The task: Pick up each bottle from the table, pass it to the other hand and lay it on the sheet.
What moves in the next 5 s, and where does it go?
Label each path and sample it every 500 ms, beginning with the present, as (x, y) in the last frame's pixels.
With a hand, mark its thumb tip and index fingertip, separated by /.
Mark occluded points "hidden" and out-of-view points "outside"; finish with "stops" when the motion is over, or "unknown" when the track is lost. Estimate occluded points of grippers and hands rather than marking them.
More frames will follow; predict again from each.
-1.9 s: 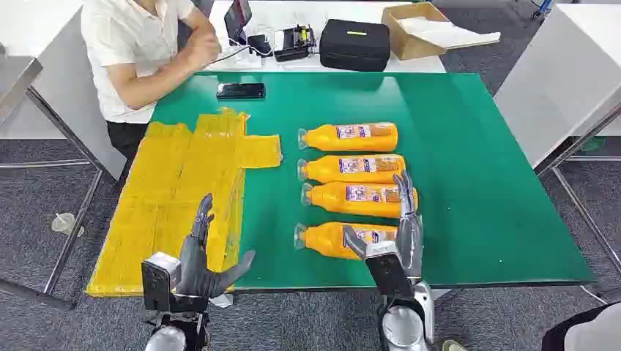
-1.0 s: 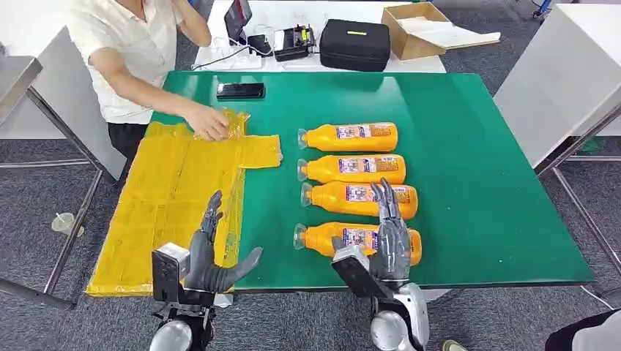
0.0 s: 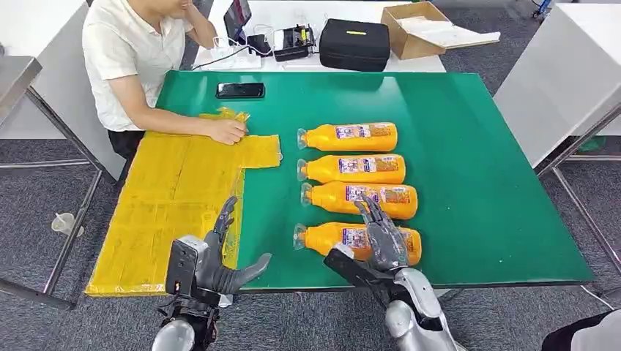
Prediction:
orange detergent bottle: (360, 241) (366, 240) (366, 233) (366, 235) (366, 235) (366, 236) (366, 236) (365, 234) (366, 232) (366, 228) (360, 222)
left robot hand: (270, 255)/(235, 198) (271, 256)/(238, 198) (271, 257)/(239, 200) (271, 257)/(239, 200) (267, 258)/(233, 201) (266, 259)/(232, 202) (267, 259)/(232, 202) (268, 260)/(234, 202) (272, 261)/(238, 203) (275, 263)/(242, 204) (276, 263)/(245, 207)
right robot hand: (337, 252)/(356, 202) (342, 257)/(356, 208) (350, 267)/(353, 215) (356, 269)/(357, 215) (376, 269)/(371, 214) (385, 276)/(377, 221) (383, 266)/(390, 215) (382, 256)/(391, 207) (384, 255)/(390, 213) (385, 254)/(389, 217) (379, 252)/(382, 213)
human hand on the left: (241, 124)/(244, 132) (242, 124)/(245, 132) (242, 124)/(245, 132) (241, 124)/(244, 132) (240, 123)/(244, 131) (250, 144)/(255, 150) (309, 176)/(311, 192) (297, 173)/(300, 200) (235, 111)/(241, 128) (186, 62)/(193, 70) (186, 64)/(193, 72)
human hand on the right: (180, 10)/(176, 3) (178, 9)/(173, 2) (175, 9)/(170, 2) (163, 5)/(172, 3) (142, 61)/(137, 74) (164, 63)/(163, 75) (171, 64)/(168, 75) (170, 63)/(167, 75) (170, 67)/(165, 81) (170, 70)/(163, 86) (169, 72)/(162, 86)

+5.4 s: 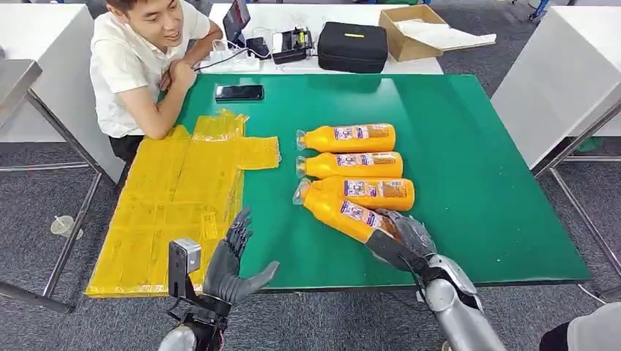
orange detergent bottle: (355, 216) (347, 211) (330, 206) (310, 203) (287, 207) (267, 212) (256, 219) (253, 223) (261, 222) (268, 220) (253, 215)
left robot hand: (278, 264)/(247, 208) (277, 262)/(249, 209) (278, 261)/(254, 213) (279, 256)/(255, 209) (274, 246)/(250, 200) (266, 241)/(246, 199) (263, 236)/(248, 195) (266, 235)/(250, 193) (277, 238)/(256, 194) (285, 241)/(260, 193) (267, 237)/(251, 191)
right robot hand: (374, 249)/(377, 210) (366, 245)/(371, 206) (349, 240)/(354, 199) (331, 239)/(337, 195) (309, 244)/(315, 197) (290, 251)/(296, 202) (280, 258)/(285, 207) (282, 256)/(291, 204) (300, 241)/(321, 188) (323, 224)/(357, 170) (349, 203)/(398, 153)

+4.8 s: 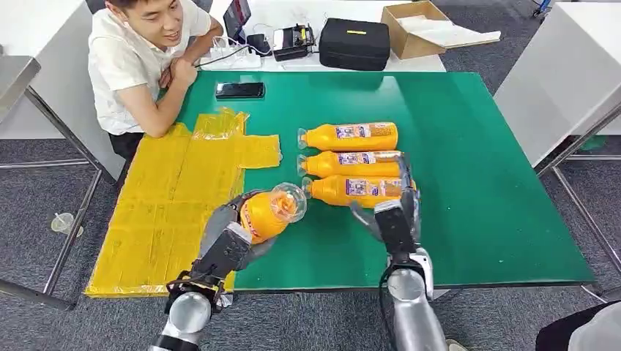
orange detergent bottle: (265, 215) (235, 214) (205, 213) stops
orange detergent bottle: (361, 192) (361, 192) (361, 192) (361, 192) (361, 192) (361, 192) (363, 196) (368, 207) stops
left robot hand: (275, 239)/(259, 191) (255, 232)/(240, 191) (235, 225)/(220, 190) (234, 220)/(221, 180) (239, 219)/(228, 180) (241, 219)/(226, 171) (241, 221)/(218, 161) (253, 225)/(230, 165) (260, 227)/(239, 168) (266, 230)/(245, 168) (269, 233)/(249, 170)
right robot hand: (351, 205)/(400, 155) (346, 200)/(394, 150) (341, 196)/(389, 145) (336, 195)/(382, 145) (336, 200)/(379, 147) (344, 215)/(383, 162) (353, 226)/(390, 183) (358, 229)/(390, 190) (357, 227)/(387, 189) (362, 220)/(388, 177) (361, 219)/(382, 175)
human hand on the left: (186, 61)/(193, 69) (186, 61)/(193, 69) (186, 61)/(193, 69) (187, 61)/(193, 69) (187, 62)/(194, 70) (220, 74)/(226, 82) (280, 116)/(286, 127) (310, 179)/(315, 197) (316, 195)/(323, 212) (308, 173)/(316, 190) (217, 182)/(215, 201)
human hand on the right: (169, 70)/(161, 84) (169, 70)/(161, 84) (169, 70)/(161, 84) (169, 70)/(162, 85) (170, 71)/(163, 85) (169, 70)/(163, 85) (172, 69)/(166, 83) (179, 66)/(176, 79) (181, 64)/(180, 78) (177, 69)/(173, 83) (169, 73)/(161, 87)
second person's hand: outside outside (536, 162)/(510, 170) (537, 167)/(512, 175) (546, 166)/(522, 175) outside outside outside outside outside outside

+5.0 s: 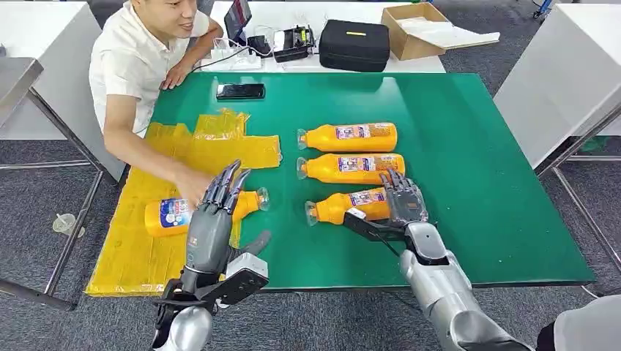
orange detergent bottle: (204, 211) (200, 178) (193, 146) (195, 124) stops
orange detergent bottle: (366, 206) (366, 205) (368, 207) (371, 208) (365, 208) (344, 207) (300, 201) (271, 203) (261, 209) (248, 215) (244, 214)
left robot hand: (269, 233)/(249, 170) (270, 234)/(251, 172) (271, 233)/(251, 172) (277, 240)/(252, 175) (285, 250)/(257, 182) (286, 253)/(259, 190) (296, 261)/(265, 207) (285, 241)/(245, 197) (277, 235)/(243, 185) (274, 231)/(244, 174) (273, 225)/(241, 173)
right robot hand: (361, 219)/(382, 175) (362, 219)/(379, 178) (371, 222)/(381, 187) (377, 229)/(384, 192) (373, 235)/(377, 195) (350, 235)/(355, 193) (313, 227)/(319, 183) (294, 231)/(298, 182) (286, 234)/(287, 188) (277, 240)/(275, 193) (268, 246)/(269, 194)
human hand on the left: (217, 182)/(215, 201) (229, 163)/(220, 184) (217, 130)/(214, 151) (212, 88)/(213, 103) (214, 66)/(219, 74) (227, 87)/(231, 94) (230, 88)/(236, 94) stops

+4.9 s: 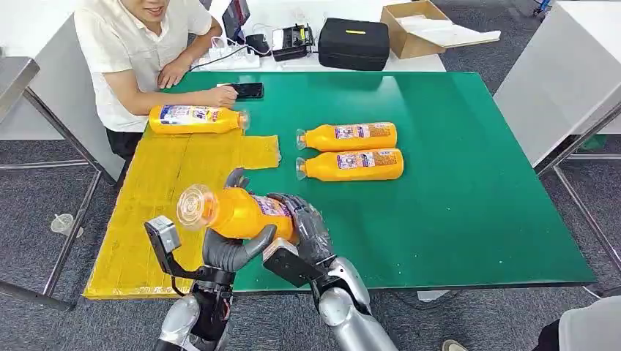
orange detergent bottle: (244, 215) (242, 210) (243, 208) (220, 201) (208, 207) (203, 216) (202, 213) stops
left robot hand: (274, 226)/(240, 170) (273, 222)/(245, 184) (272, 219)/(241, 178) (247, 216)/(232, 174) (234, 224)/(231, 185) (232, 231)/(226, 196) (232, 228)/(227, 193) (237, 221)/(231, 187) (245, 220)/(239, 182) (257, 229)/(252, 180) (269, 230)/(252, 171)
right robot hand: (271, 243)/(269, 195) (255, 256)/(271, 190) (263, 249)/(292, 192) (334, 222)/(384, 176) (373, 204)/(434, 163) (367, 203)/(427, 162) (363, 204)/(420, 163) (360, 204)/(415, 164) (358, 206)/(413, 166) (359, 211)/(414, 168) (364, 212)/(397, 163)
human hand on the left: (231, 87)/(237, 94) (231, 87)/(237, 94) (232, 87)/(238, 94) (232, 87)/(238, 94) (231, 87)/(237, 94) (232, 87)/(238, 94) (232, 88)/(238, 94) (233, 89)/(239, 95) (234, 90)/(239, 95) (233, 88)/(239, 94) (278, 140)/(285, 154)
second person's hand: outside outside outside outside (564, 173)/(540, 180) (561, 173)/(536, 182) (572, 170)/(549, 179) (599, 160)/(578, 168) (615, 153)/(595, 161) outside outside

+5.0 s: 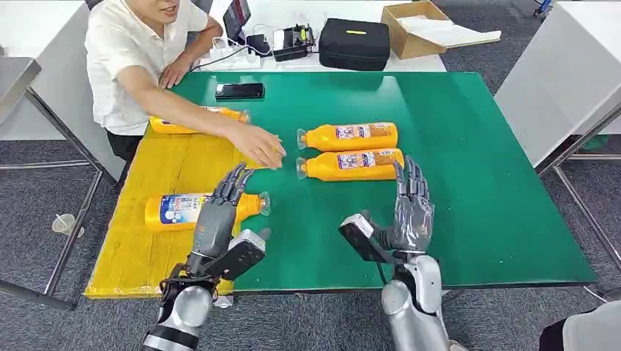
orange detergent bottle: (205, 209) (205, 209) (205, 209) (203, 184) (201, 159) (201, 145) stops
orange detergent bottle: (352, 165) (375, 191) (378, 200) (378, 199) (378, 198) (382, 196) (389, 190) (385, 186) (339, 177) (308, 187) (276, 196)
left robot hand: (269, 230)/(252, 171) (290, 251)/(268, 185) (293, 251)/(273, 184) (294, 252)/(273, 185) (295, 253)/(274, 186) (296, 254)/(276, 187) (298, 255)/(278, 189) (297, 253)/(274, 189) (288, 241)/(257, 192) (285, 235)/(249, 189) (282, 228)/(241, 186)
right robot hand: (364, 212)/(397, 163) (375, 210)/(408, 169) (371, 221)/(392, 181) (372, 217)/(394, 177) (373, 213)/(396, 172) (380, 210)/(400, 173) (396, 210)/(406, 178) (397, 214)/(405, 176) (351, 212)/(361, 172) (323, 224)/(331, 179) (295, 236)/(301, 186)
human hand on the left: (278, 140)/(285, 154) (329, 181)/(331, 196) (319, 178)/(323, 196) (285, 133)/(289, 147) (251, 88)/(255, 97) (235, 72)/(241, 78) (246, 94)/(252, 98) stops
human hand on the right: (165, 71)/(160, 87) (180, 64)/(178, 79) (179, 66)/(175, 81) (174, 67)/(169, 82) (169, 69)/(163, 83) (167, 71)/(162, 86) (170, 75)/(165, 90) (168, 74)/(163, 90) (166, 72)/(161, 87) stops

